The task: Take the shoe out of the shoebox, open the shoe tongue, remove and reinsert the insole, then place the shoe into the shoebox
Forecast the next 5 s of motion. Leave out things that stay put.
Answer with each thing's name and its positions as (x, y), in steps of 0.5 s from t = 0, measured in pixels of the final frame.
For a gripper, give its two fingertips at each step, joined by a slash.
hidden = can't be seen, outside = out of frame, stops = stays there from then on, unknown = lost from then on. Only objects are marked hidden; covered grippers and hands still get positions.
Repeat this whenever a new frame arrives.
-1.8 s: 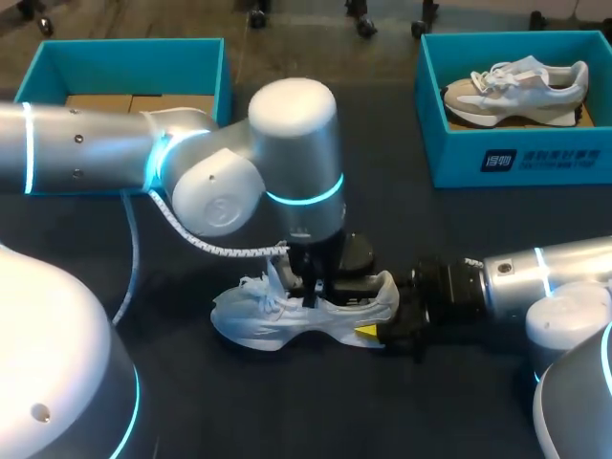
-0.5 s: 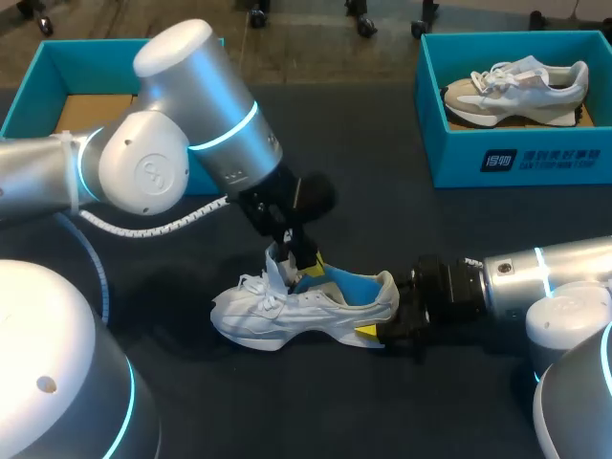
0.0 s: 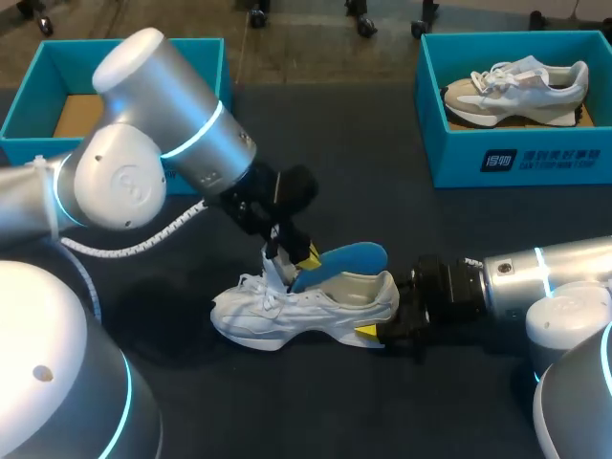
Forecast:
blue and black insole: (312, 279) (333, 277) (338, 278) (338, 278) (338, 278) (338, 277) (351, 268) (370, 246) (368, 234) (366, 191) (328, 150)
robot's left gripper: (316, 264)/(316, 266) (340, 270)/(340, 271) (357, 257)/(357, 282) (355, 246)/(357, 290) (359, 251)/(363, 286) (364, 261)/(367, 280) (378, 263)/(378, 266) (408, 233)/(408, 235) (399, 217)/(398, 219) (404, 176)/(403, 178) (352, 128)/(351, 131)

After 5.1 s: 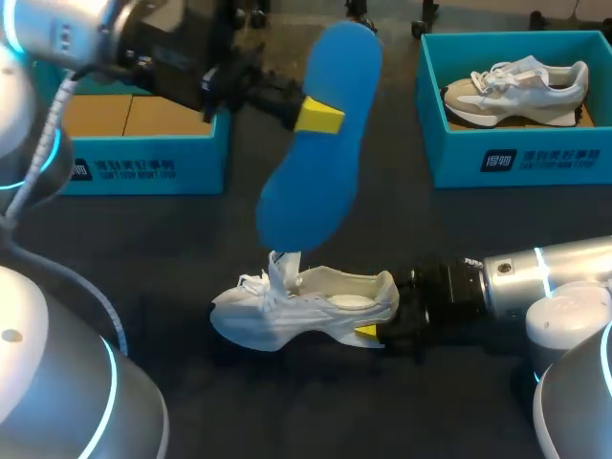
blue and black insole: (318, 142) (299, 135) (279, 127) (265, 121) (259, 118) (254, 115) stops
robot's left gripper: (342, 120)/(342, 122) (312, 101)/(311, 103) (293, 102)/(292, 105) (278, 97)/(277, 99) (272, 90)/(270, 92) stops
robot's right gripper: (357, 332)/(357, 296) (357, 332)/(357, 297) (366, 338)/(366, 296) (379, 332)/(380, 287) (376, 322)/(378, 278) (369, 321)/(375, 278) (361, 313)/(368, 270) (352, 295)/(357, 253) (339, 292)/(343, 251) (338, 297)/(340, 274) (342, 286)/(342, 284)

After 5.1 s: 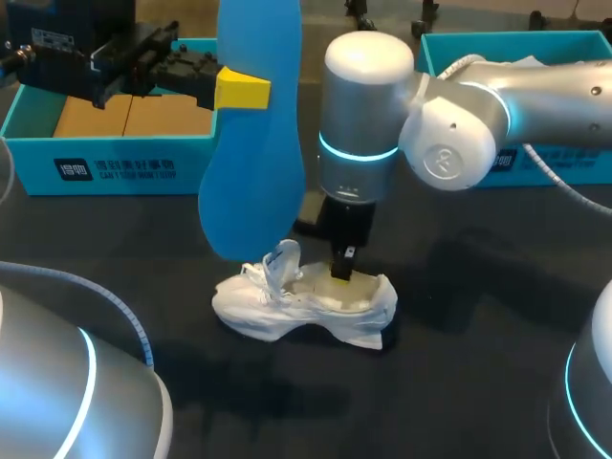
white sneaker: (305, 301) (306, 291) (319, 281) (329, 275) (333, 278) (336, 282) stops
blue and black insole: (253, 115) (253, 115) (253, 115) (253, 115) (253, 115) (253, 115) (253, 115) (253, 115) (253, 115) (253, 87) (255, 67)
robot's left gripper: (270, 92)/(269, 94) (270, 92)/(269, 94) (270, 92)/(269, 94) (270, 92)/(269, 94) (271, 91)/(269, 94) (271, 91)/(269, 93) (271, 91)/(269, 93) (271, 91)/(269, 93) (271, 91)/(269, 93) (266, 70)/(264, 74) (269, 32)/(268, 36)
robot's right gripper: (342, 285)/(342, 283) (343, 278)/(344, 277) (350, 274)/(351, 272) (360, 281)/(362, 280) (358, 293)/(360, 293) (357, 300)/(359, 300) (346, 301)/(361, 301) (348, 278)/(390, 282) (351, 235)/(385, 253) (382, 202)/(403, 231) (383, 201)/(404, 230)

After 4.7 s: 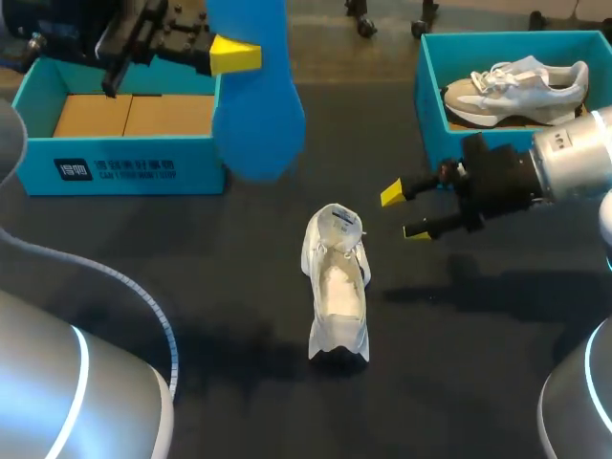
blue and black insole: (253, 69) (256, 66) (256, 63) (285, 97) (295, 113) (299, 122) (309, 135) (319, 147) (328, 154) (335, 156) (337, 154)
robot's left gripper: (262, 50)/(261, 53) (270, 42)/(268, 47) (264, 63)/(263, 68) (291, 113)/(290, 116) (294, 128)/(294, 130) (304, 141)/(303, 143) (311, 151)/(311, 153) (333, 163)/(333, 165) (338, 167)/(338, 169) (349, 166)/(349, 168) (354, 166)/(354, 168)
robot's right gripper: (383, 204)/(403, 232) (389, 174)/(407, 206) (409, 148)/(418, 183) (417, 139)/(415, 177) (419, 137)/(417, 175) (419, 137)/(417, 175) (420, 137)/(417, 175) (400, 129)/(399, 167) (384, 123)/(386, 163) (359, 118)/(365, 159) (352, 133)/(355, 152)

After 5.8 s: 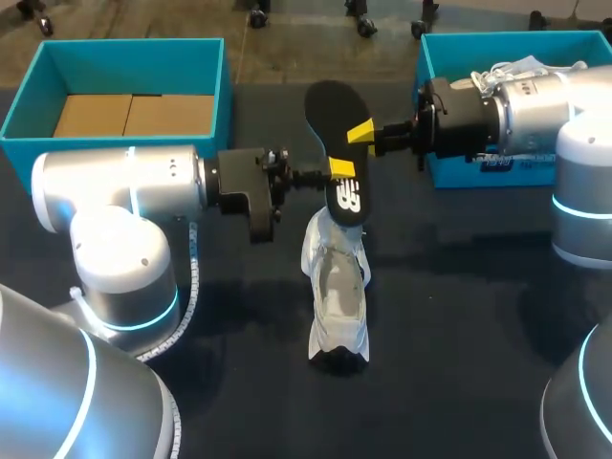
blue and black insole: (340, 151) (347, 157) (360, 170) stops
robot's left gripper: (353, 171)/(353, 173) (337, 160)/(330, 181) (300, 132)/(283, 169) (304, 109)/(277, 145) (325, 86)/(284, 119) (374, 74)/(322, 104) (379, 84)/(321, 98) (370, 83)/(311, 90) (336, 102)/(277, 118) (317, 102)/(265, 133) (304, 116)/(267, 157)
robot's right gripper: (348, 140)/(349, 142) (355, 147)/(355, 149) (367, 161)/(367, 163) stops

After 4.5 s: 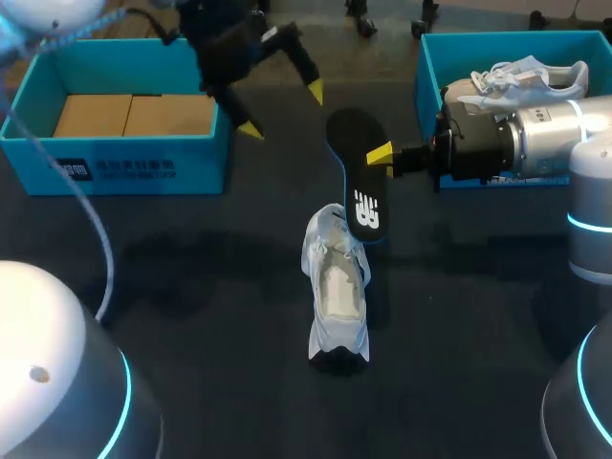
blue and black insole: (360, 172) (360, 172) (360, 172) (357, 174) (348, 181) (345, 186) (330, 196) (315, 206) (283, 226) (270, 229) (261, 239)
robot's left gripper: (317, 102)/(265, 133) (304, 116)/(267, 157) (312, 140)/(287, 184) (316, 132)/(307, 180) (339, 148)/(337, 170) (343, 154)/(342, 167) (346, 165)/(346, 168) (320, 176)/(320, 179) (287, 197)/(286, 201) (287, 216)/(287, 220) (282, 228)/(281, 232)
robot's right gripper: (367, 162)/(367, 164) (367, 162)/(367, 164) (367, 162)/(367, 164) (365, 163)/(365, 164) (354, 170)/(354, 171) (353, 173)/(353, 174) (354, 175)/(354, 185) (383, 161)/(390, 194) (391, 186)/(397, 200) (399, 221)/(402, 208) (400, 237)/(401, 205)

